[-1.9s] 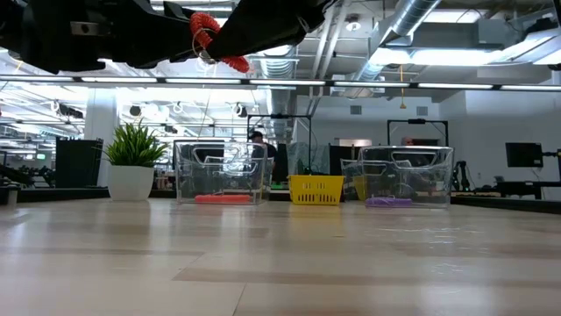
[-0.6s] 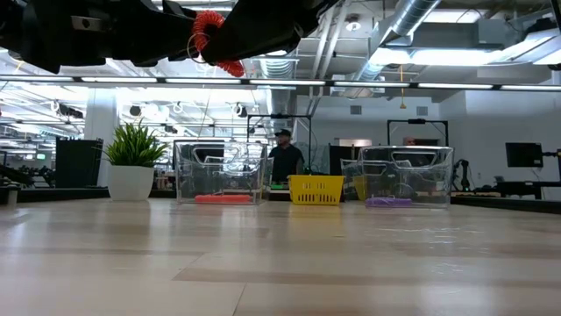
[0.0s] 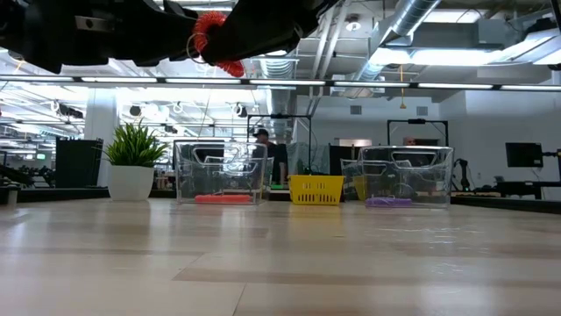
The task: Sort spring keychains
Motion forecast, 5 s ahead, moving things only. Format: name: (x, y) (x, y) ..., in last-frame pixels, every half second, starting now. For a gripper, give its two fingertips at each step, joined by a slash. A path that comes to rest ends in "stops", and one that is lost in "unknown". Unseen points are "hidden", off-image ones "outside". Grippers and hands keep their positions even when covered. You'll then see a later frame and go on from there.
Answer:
orange spring coil keychain: (216, 44) (215, 39) (214, 35) (213, 31) (213, 30) (214, 28) (215, 28) (215, 25) stops
robot's left gripper: (223, 31)/(218, 30) (230, 32)/(218, 34) (230, 31)/(217, 33) (230, 31)/(218, 33) (225, 17)/(212, 18) (221, 15)/(217, 15) stops
robot's right gripper: (208, 61)/(209, 62) (198, 58)/(199, 59) (197, 52)/(198, 54) (205, 37)/(206, 39) (205, 43)/(206, 44) (205, 43)/(206, 45) (205, 43)/(206, 45) (205, 43)/(208, 48) (200, 27)/(202, 31) stops

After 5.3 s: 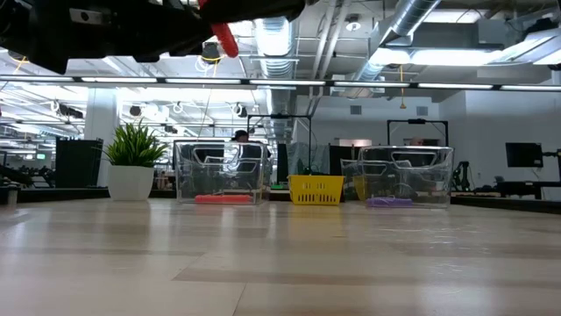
orange spring coil keychain: (216, 21) (231, 2) (238, 14) (238, 18) (238, 21) (238, 24) (241, 88) (231, 119) (234, 141) (240, 179) (243, 196)
robot's left gripper: (221, 21)/(216, 20) (222, 34)/(217, 33) (210, 9)/(203, 8) (221, 10)/(216, 8) (219, 10)/(219, 10) (224, 16)/(223, 16) (241, 79)/(241, 79) (225, 112)/(225, 112) (234, 137)/(234, 137) (231, 137)/(235, 135) (238, 91)/(242, 88)
robot's right gripper: (205, 21)/(206, 21) outside (226, 15)/(227, 15) (227, 21)/(227, 22) (227, 24)/(228, 25) (231, 34)/(236, 37) (260, 10)/(267, 8) (268, 1)/outside (268, 1)/outside (268, 1)/outside outside

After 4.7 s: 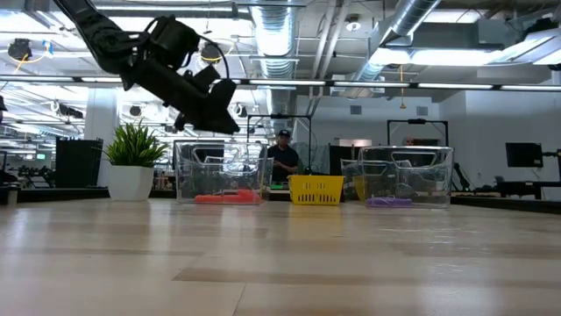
robot's left gripper: (232, 134)/(237, 132) (227, 42)/(228, 36) (170, 53)/(167, 47) (169, 103)/(169, 98) (168, 125)/(166, 118) (177, 91)/(175, 81) (177, 82)/(175, 72) (177, 82)/(175, 72) (177, 82)/(175, 72) (176, 74)/(173, 64) (175, 72)/(173, 62)
robot's right gripper: outside outside outside (392, 8)/(387, 16) (443, 47)/(437, 54) (460, 57)/(453, 63) (450, 76)/(445, 81) (448, 85)/(444, 90) stops

